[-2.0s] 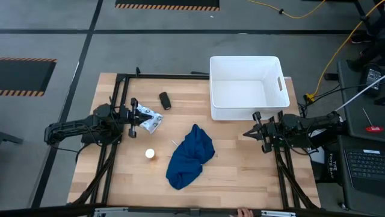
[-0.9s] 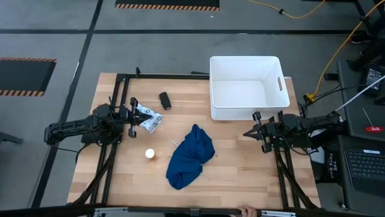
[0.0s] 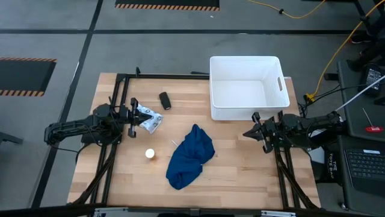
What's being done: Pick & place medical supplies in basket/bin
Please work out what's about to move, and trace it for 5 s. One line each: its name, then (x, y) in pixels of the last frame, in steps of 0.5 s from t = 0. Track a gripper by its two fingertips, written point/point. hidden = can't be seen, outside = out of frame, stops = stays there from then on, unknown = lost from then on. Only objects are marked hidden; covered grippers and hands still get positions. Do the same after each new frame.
robot's left gripper: (152, 117)/(152, 117) (152, 117)/(152, 117) (152, 117)/(152, 117) (152, 117)/(152, 117) (152, 113)/(152, 113) (156, 110)/(156, 110) (161, 110)/(161, 110) (162, 114)/(162, 114) (163, 111)/(163, 111) (168, 104)/(168, 105) (167, 99)/(168, 104)
robot's right gripper: (244, 135)/(244, 135) (244, 135)/(244, 135) (244, 135)/(244, 135) (244, 135)/(244, 135) (245, 130)/(245, 130) (236, 126)/(236, 126) (229, 126)/(229, 126) (229, 124)/(229, 124) (223, 126)/(223, 125) stops

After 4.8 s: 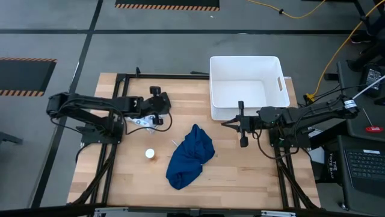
small black device: (165, 101) (165, 101) (165, 101) hidden hidden hidden hidden hidden hidden (173, 92) (175, 91)
robot's left gripper: (168, 101)/(168, 104) (165, 94)/(167, 102) (161, 90)/(167, 96) (160, 94)/(166, 97) (163, 102)/(169, 105) (163, 104)/(169, 107) (163, 105)/(169, 107) (165, 104)/(171, 104) (169, 104)/(172, 105) (172, 98)/(174, 100) (173, 97)/(174, 100)

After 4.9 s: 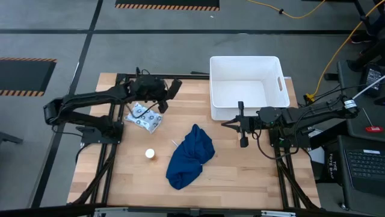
small black device: (174, 89) (177, 102) (178, 113) (179, 117) (183, 117) (191, 118) (191, 117) (191, 115) (196, 113) (207, 103) (225, 81)
robot's left gripper: (172, 94)/(173, 97) (178, 105)/(178, 109) (179, 114)/(178, 118) (180, 117)/(179, 121) (183, 117)/(182, 121) (191, 117)/(191, 121) (192, 116)/(191, 120) (192, 113)/(191, 118) (188, 111)/(187, 119) (177, 110)/(177, 117) (176, 109)/(176, 116)
robot's right gripper: (222, 125)/(222, 125) (220, 126)/(220, 126) (213, 128)/(213, 127) (207, 126)/(207, 126) (204, 121)/(205, 114) (191, 124)/(192, 113) (188, 124)/(189, 114) (189, 119)/(189, 115) (193, 116)/(193, 112) (204, 107)/(205, 103) (221, 84)/(223, 81)

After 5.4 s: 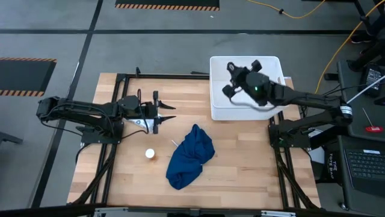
small black device: (232, 68) (232, 61) hidden hidden hidden hidden (220, 84) stops
robot's right gripper: (230, 69)/(233, 67) (230, 64)/(232, 62) (226, 72)/(228, 69) (224, 78)/(226, 76) (224, 84)/(225, 81) (224, 84)/(229, 78) (228, 80)/(232, 74) (230, 81)/(232, 76) (224, 102)/(224, 102) (221, 122)/(221, 122) (222, 130)/(222, 130)

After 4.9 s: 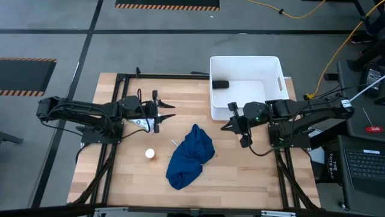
blue cloth: (190, 157) (190, 157) (190, 157) (190, 157) (190, 157) (190, 157) (189, 156) (186, 154) (187, 151) (189, 149) (191, 146)
robot's right gripper: (222, 130)/(222, 130) (218, 132)/(218, 132) (216, 141)/(215, 138) (213, 153)/(210, 143) (207, 163)/(203, 151) (205, 170)/(200, 160) (204, 168)/(198, 159) (200, 164)/(194, 154) (197, 160)/(193, 152) (196, 155)/(196, 154) (199, 149)/(199, 148)

